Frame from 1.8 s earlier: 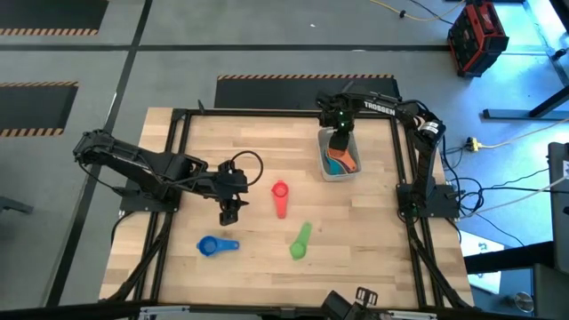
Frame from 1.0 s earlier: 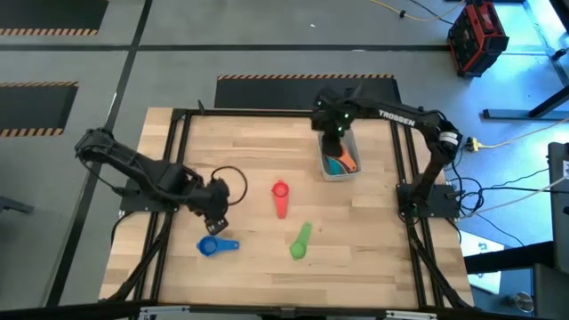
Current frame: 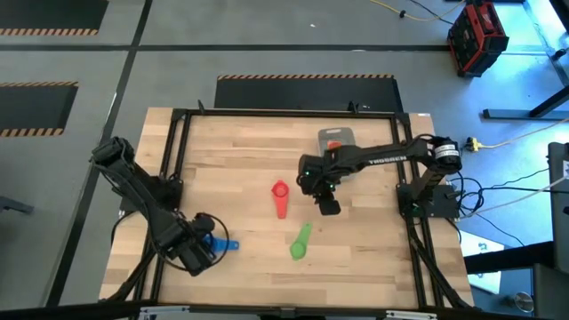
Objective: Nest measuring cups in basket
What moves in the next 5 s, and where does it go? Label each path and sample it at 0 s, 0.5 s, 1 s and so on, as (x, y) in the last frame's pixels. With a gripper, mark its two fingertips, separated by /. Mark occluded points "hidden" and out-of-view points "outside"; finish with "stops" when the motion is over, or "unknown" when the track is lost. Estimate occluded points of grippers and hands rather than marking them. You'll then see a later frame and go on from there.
blue measuring cup: (216, 245) (218, 246) (219, 247) (224, 243) (249, 212) (278, 190) (294, 180) (303, 169) (308, 164) (310, 164) (313, 164)
robot's left gripper: (195, 238)/(202, 245) (196, 237)/(202, 244) (196, 240)/(202, 248) (212, 234)/(212, 234) (242, 200)/(243, 200) (274, 175)/(274, 176) (298, 159)/(298, 160) (300, 149)/(300, 150) (304, 148)/(305, 149) (305, 148)/(305, 149) (307, 147)/(308, 152)
robot's right gripper: (316, 204)/(314, 198) (316, 208)/(315, 203) (318, 208)/(316, 203) (328, 204)/(326, 199) (341, 195)/(340, 189) (333, 186)/(333, 180) (322, 179)/(323, 174) (318, 179)/(319, 175) stops

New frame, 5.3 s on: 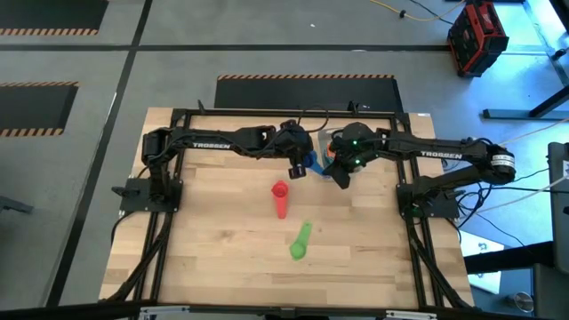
blue measuring cup: (315, 164) (331, 152) (337, 151) stops
robot's right gripper: (323, 174)/(323, 174) (340, 165)/(340, 165) (345, 164)/(345, 164) (349, 164)/(349, 164) (350, 161)/(350, 161) (349, 161)/(350, 161) (350, 162)/(350, 162) (349, 165)/(350, 164) (349, 164)/(350, 164) stops

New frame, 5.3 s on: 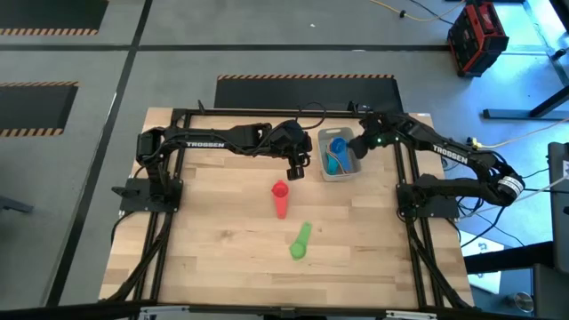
red measuring cup: (280, 197) (280, 197) (280, 197) (280, 197) (280, 197) (280, 197) (280, 197) (277, 198) (283, 200) (311, 195) (336, 163)
robot's left gripper: (309, 149)/(310, 156) (309, 149)/(310, 156) (310, 149)/(311, 156) (312, 147)/(314, 153) (283, 150)/(285, 156) (275, 168)/(277, 174) (275, 182)/(276, 187) (275, 184)/(276, 187) (278, 187)/(279, 187) (311, 191)/(311, 191) (333, 149)/(333, 149)
robot's right gripper: (346, 146)/(350, 143) (344, 144)/(349, 141) (348, 141)/(353, 137) (349, 143)/(352, 138) (350, 171)/(353, 165) (345, 187)/(345, 181) (345, 192)/(345, 185) (344, 190)/(345, 184) (347, 186)/(348, 180) (355, 178)/(357, 171) (356, 176)/(358, 169)

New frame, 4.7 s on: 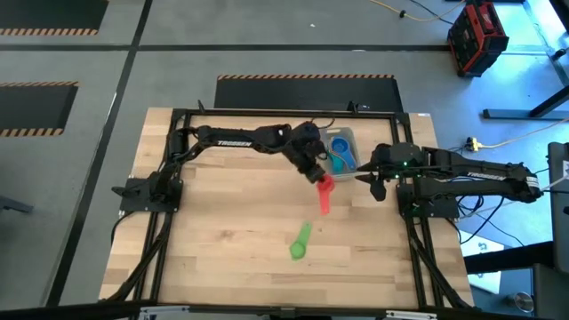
red measuring cup: (325, 191) (341, 149) (344, 148) (343, 154) (344, 153) (343, 152) (340, 152) stops
robot's left gripper: (323, 182)/(323, 182) (334, 137)/(334, 137) (337, 139)/(337, 139) (336, 145)/(336, 145) (335, 143)/(335, 143) (335, 142)/(336, 142) (334, 140)/(336, 141) (333, 140)/(337, 142) (337, 142)/(340, 145) (322, 167)/(322, 173) (305, 219)/(304, 227)
robot's right gripper: (355, 178)/(357, 171) (357, 168)/(359, 161) (357, 156)/(360, 149) (356, 153)/(359, 146) (347, 144)/(352, 137) (343, 145)/(347, 138) (345, 143)/(349, 137) (345, 143)/(349, 137) (341, 149)/(345, 142) (336, 168)/(337, 161) (328, 194)/(327, 187)

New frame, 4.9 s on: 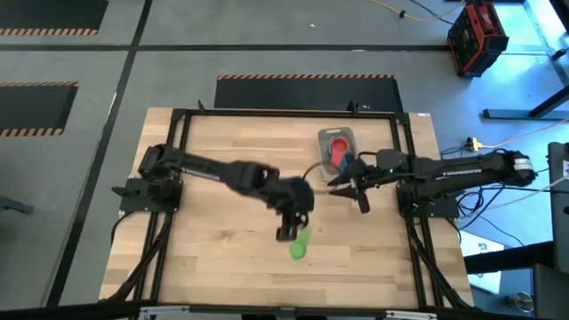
green measuring cup: (300, 243) (300, 243) (300, 243) (300, 243) (301, 242) (302, 241) (302, 241) (302, 241) (306, 231) (320, 189) (338, 149)
robot's left gripper: (306, 214)/(306, 221) (297, 246)/(297, 254) (297, 266)/(297, 273) (295, 261)/(295, 268) (297, 266)/(297, 273) (297, 258)/(297, 265) (297, 257)/(298, 263) (297, 257)/(297, 263) (296, 268)/(296, 274) (297, 269)/(296, 276) (301, 262)/(300, 268)
robot's right gripper: (330, 192)/(328, 184) (318, 211)/(317, 204) (316, 216)/(316, 210) (315, 219)/(315, 213) (310, 224)/(311, 218) (308, 229)/(309, 223) (308, 232)/(308, 227) (307, 230)/(307, 229) (308, 228)/(308, 228) (322, 183)/(322, 182) (341, 148)/(341, 148)

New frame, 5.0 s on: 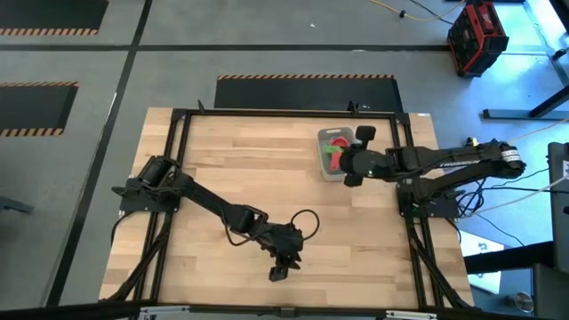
robot's right gripper: (341, 148)/(341, 148) (350, 140)/(350, 139) (348, 141)/(348, 140) (348, 140)/(349, 139) (348, 140)/(349, 139) (347, 143)/(349, 137) (344, 150)/(346, 140) (335, 175)/(335, 164) (333, 153)/(335, 142) (343, 149)/(345, 139) (339, 174)/(340, 163)

